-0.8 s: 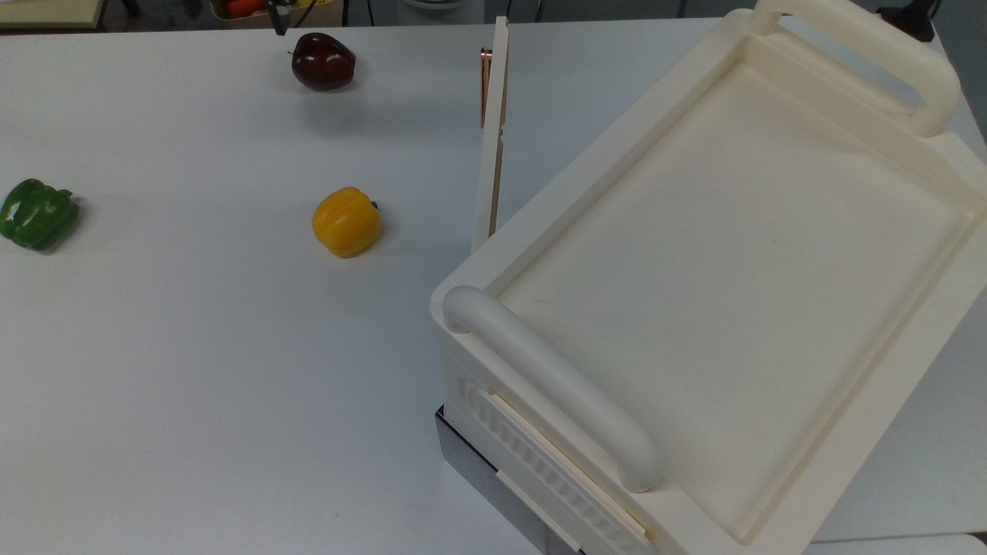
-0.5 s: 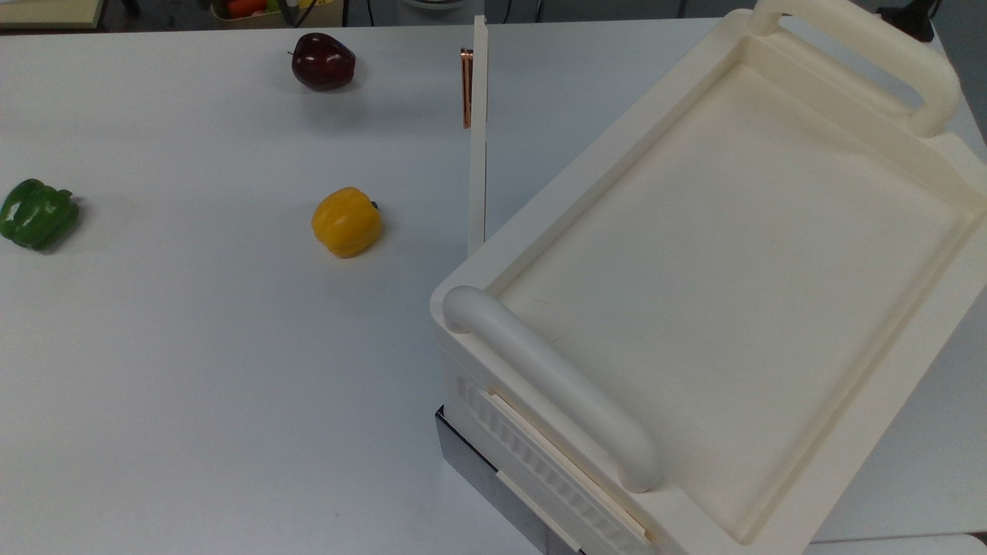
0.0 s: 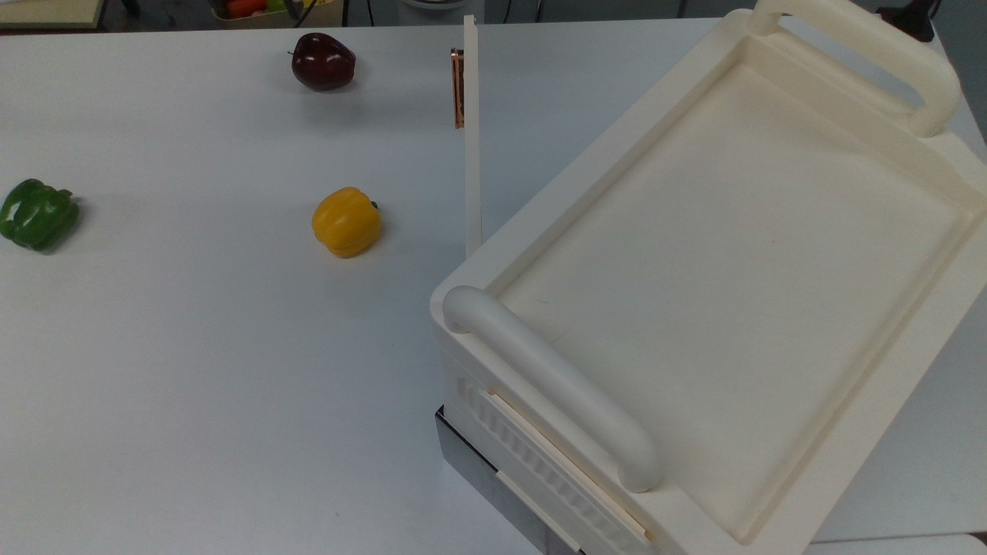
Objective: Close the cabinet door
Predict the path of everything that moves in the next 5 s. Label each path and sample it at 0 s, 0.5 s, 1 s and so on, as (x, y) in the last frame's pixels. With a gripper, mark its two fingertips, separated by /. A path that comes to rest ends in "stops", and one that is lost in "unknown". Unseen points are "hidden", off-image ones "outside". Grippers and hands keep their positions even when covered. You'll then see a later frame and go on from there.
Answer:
white cabinet door with copper handle: (472, 150) (466, 150) (459, 151) (453, 152) (449, 154) (468, 150) (522, 148) (564, 146) hidden hidden hidden
gripper: (223, 12)/(297, 22) (261, 14)/(281, 14) (272, 15)/(272, 15) (260, 52)/(261, 52) (317, 104)/(318, 104) (400, 145)/(401, 144) (491, 136)/(492, 136) (578, 141)/(578, 141) (625, 174)/(625, 173) (627, 176)/(628, 175) (595, 163)/(595, 163)

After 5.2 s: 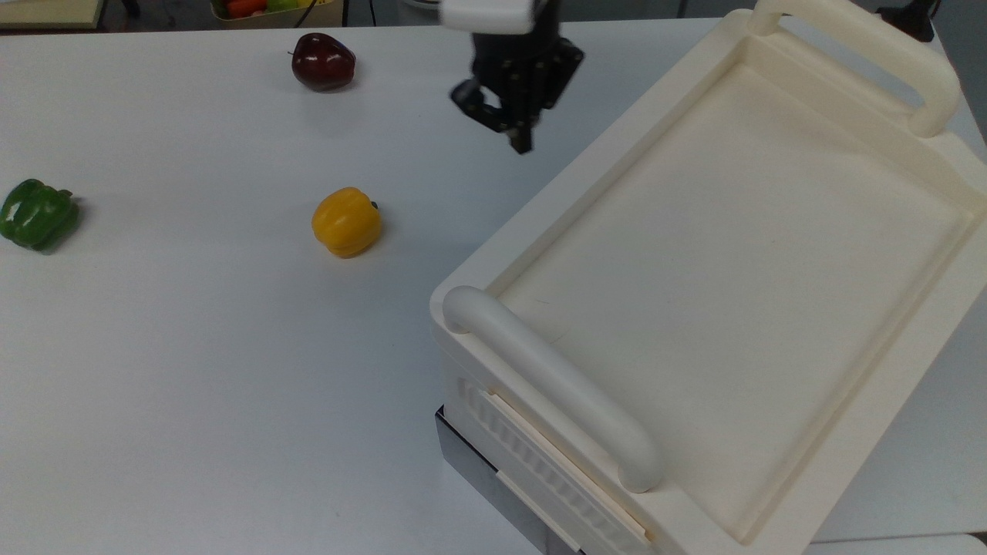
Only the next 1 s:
gripper: (526, 146)/(526, 145) (360, 81)/(364, 80) (248, 32)/(308, 41)

